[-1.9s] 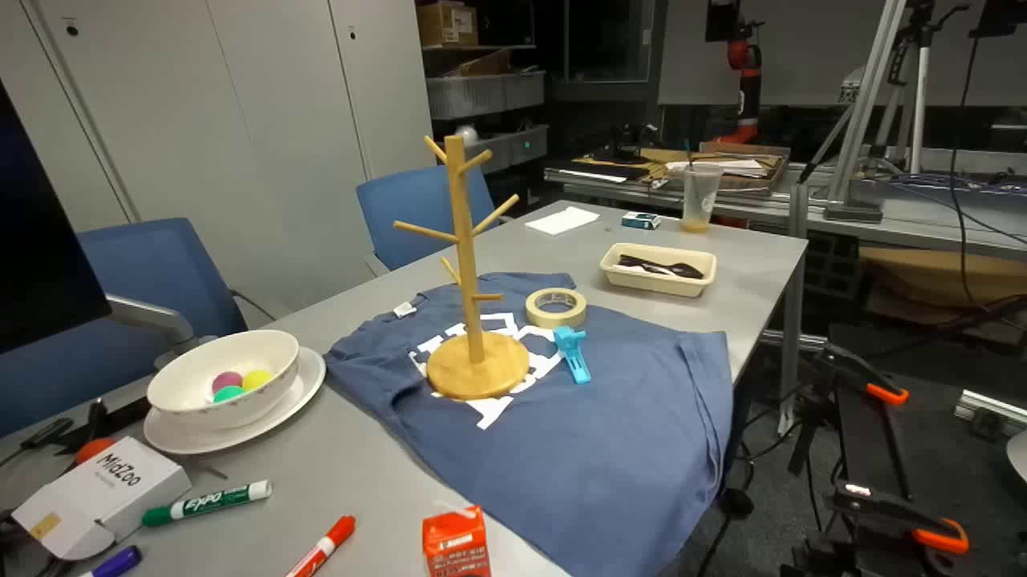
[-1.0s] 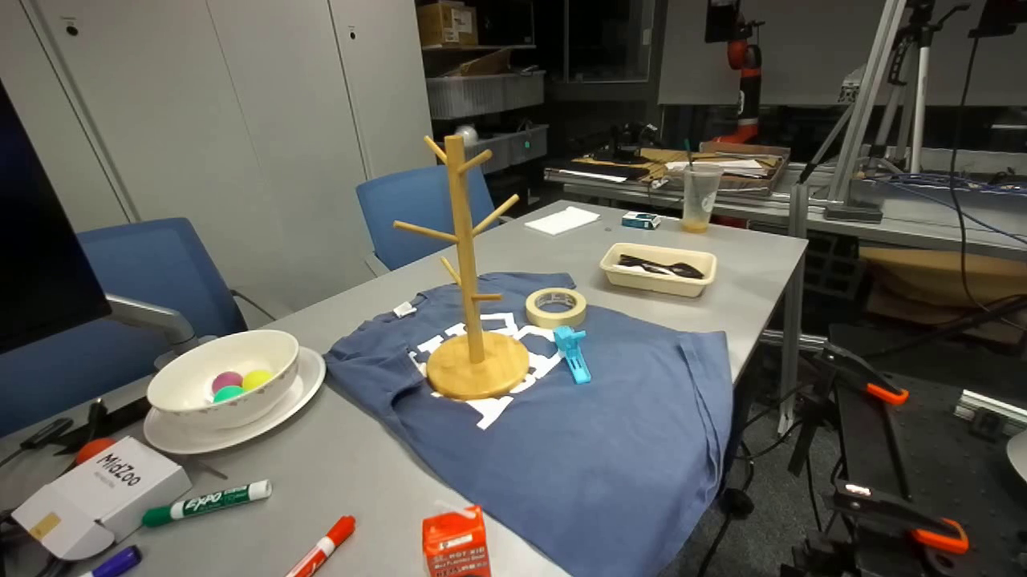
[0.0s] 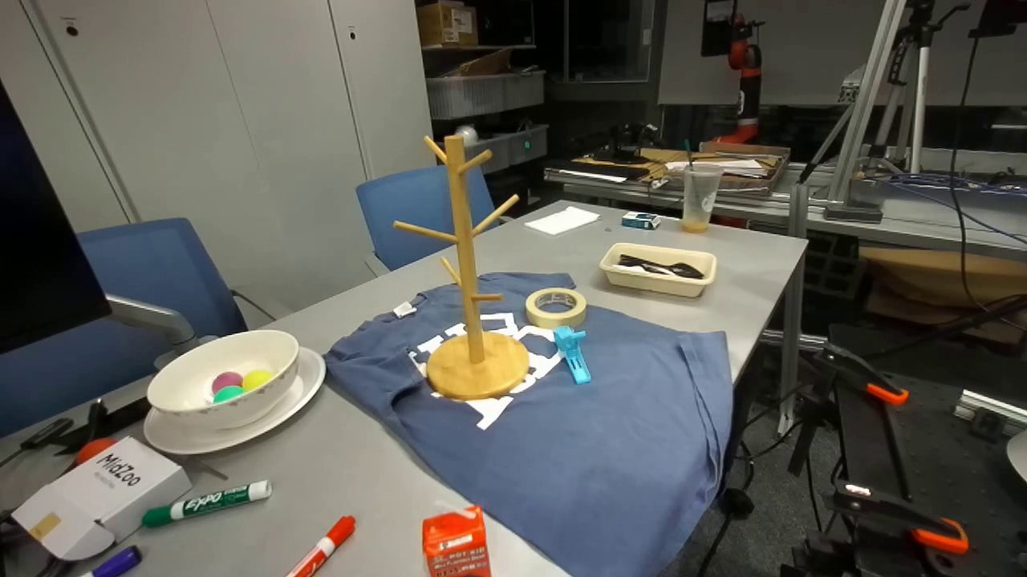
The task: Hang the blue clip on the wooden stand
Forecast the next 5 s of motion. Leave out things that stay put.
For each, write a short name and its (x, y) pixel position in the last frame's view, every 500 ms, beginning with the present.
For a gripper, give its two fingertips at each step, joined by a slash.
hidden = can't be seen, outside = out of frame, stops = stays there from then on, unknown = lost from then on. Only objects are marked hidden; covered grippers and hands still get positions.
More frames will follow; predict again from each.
gripper: (719, 27)/(716, 53) (706, 118)/(694, 149) (702, 181)/(669, 215) (701, 193)/(660, 228) (703, 207)/(658, 241) (677, 246)/(621, 271) (647, 276)/(585, 292) (636, 296)/(574, 312) (638, 304)/(578, 318) (620, 322)/(563, 329) (611, 340)/(568, 344)

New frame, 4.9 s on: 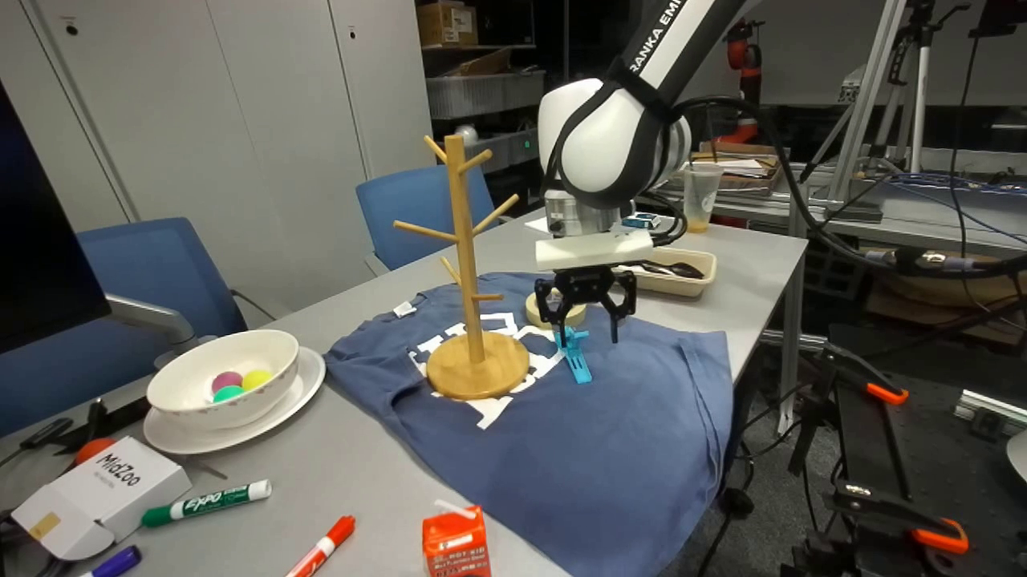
blue plastic clip: (571, 353) (584, 349) (587, 345) (622, 286) (632, 216) (604, 198) (584, 205) (571, 193) (547, 180) (544, 183) (544, 189)
gripper: (613, 338)/(567, 342) (595, 348)/(580, 350) (599, 343)/(583, 345) (632, 290)/(616, 294) (641, 216)/(624, 221) (612, 195)/(595, 199) (592, 207)/(576, 209) (587, 198)/(572, 201) (564, 180)/(551, 184) (559, 184)/(547, 189) (563, 191)/(550, 196)

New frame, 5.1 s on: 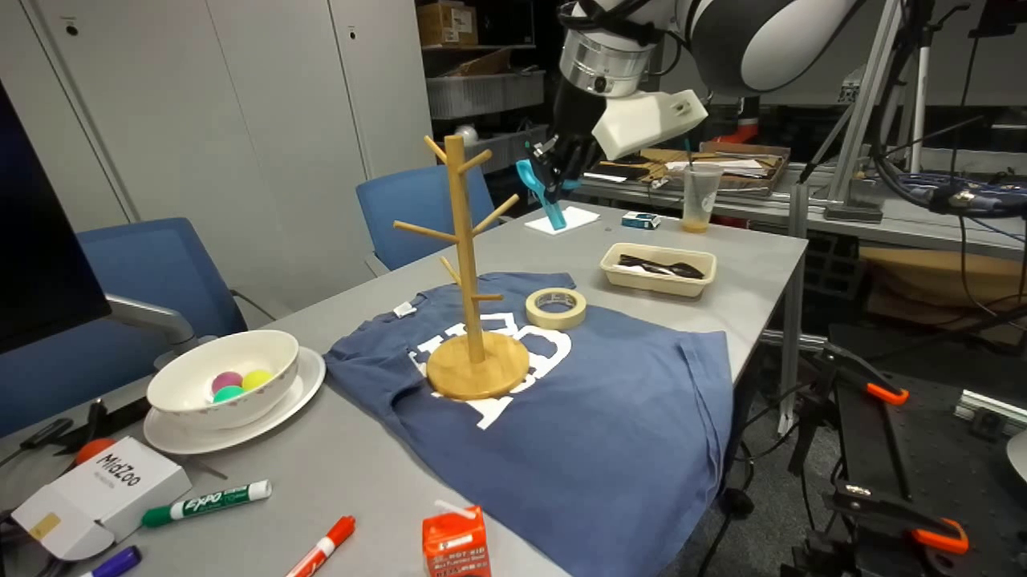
blue plastic clip: (544, 191) (533, 198) (534, 205) (536, 212) (537, 220) (534, 214) (534, 211) (538, 214) (557, 216) (550, 189) (537, 190)
gripper: (562, 192)/(550, 197) (552, 199)/(539, 204) (550, 200)/(537, 206) (556, 213)/(543, 219) (557, 221)/(544, 228) (553, 214)/(540, 220) (546, 207)/(534, 213) (556, 214)/(544, 221) (578, 215)/(567, 223) (569, 187)/(558, 196) (557, 183)/(545, 192)

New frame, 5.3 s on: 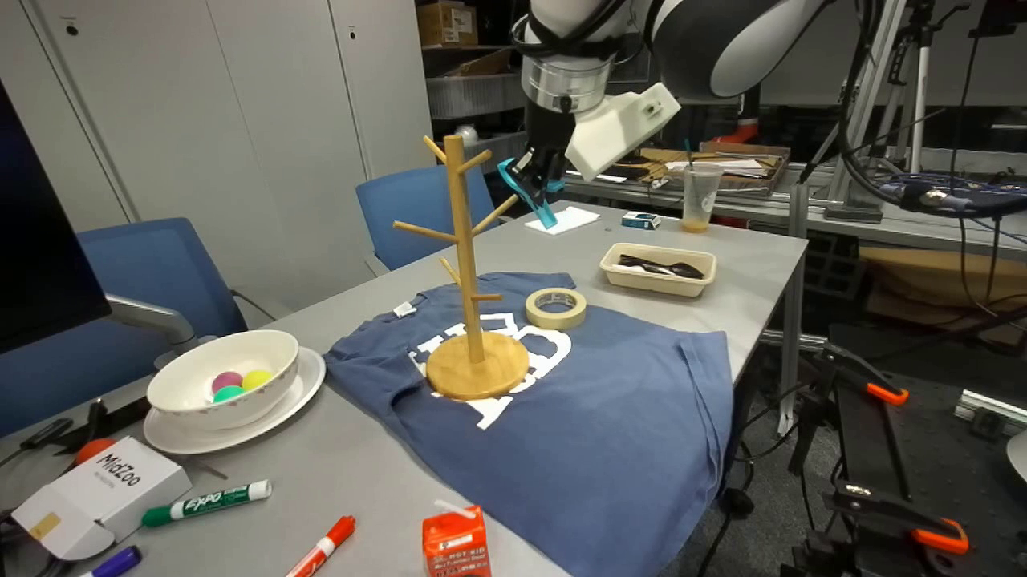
blue plastic clip: (528, 191) (526, 198) (526, 202) (526, 206) (527, 208) (528, 216) (527, 220) (525, 214) (521, 207) (520, 209) (523, 216)
gripper: (547, 190)/(536, 198) (547, 199)/(536, 208) (547, 202)/(535, 211) (547, 209)/(535, 218) (547, 207)/(535, 216) (548, 218)/(536, 228) (547, 223)/(535, 232) (548, 219)/(536, 228) (542, 207)/(530, 216) (540, 208)/(528, 217) (542, 215)/(530, 225)

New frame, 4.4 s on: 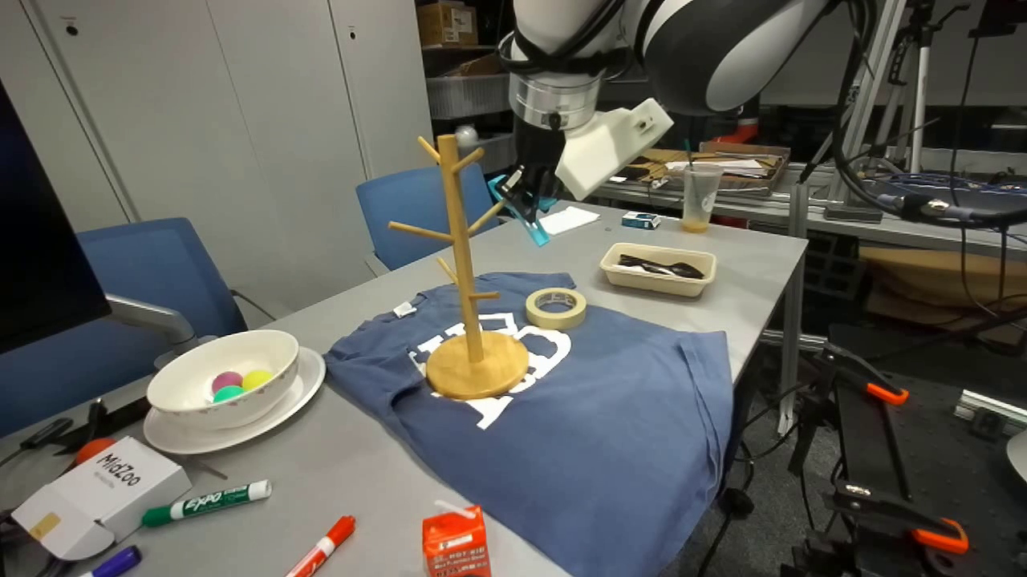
blue plastic clip: (520, 207) (523, 216) (521, 216) (520, 225) stops
gripper: (539, 207)/(527, 216) (542, 215)/(530, 224) (539, 216)/(527, 225) (538, 216)/(526, 226) (551, 218)/(518, 245) (559, 219)/(515, 252) (570, 191)/(524, 222) (589, 144)/(539, 172) (613, 104)/(560, 127) (630, 97)/(572, 112) (630, 101)/(572, 116)

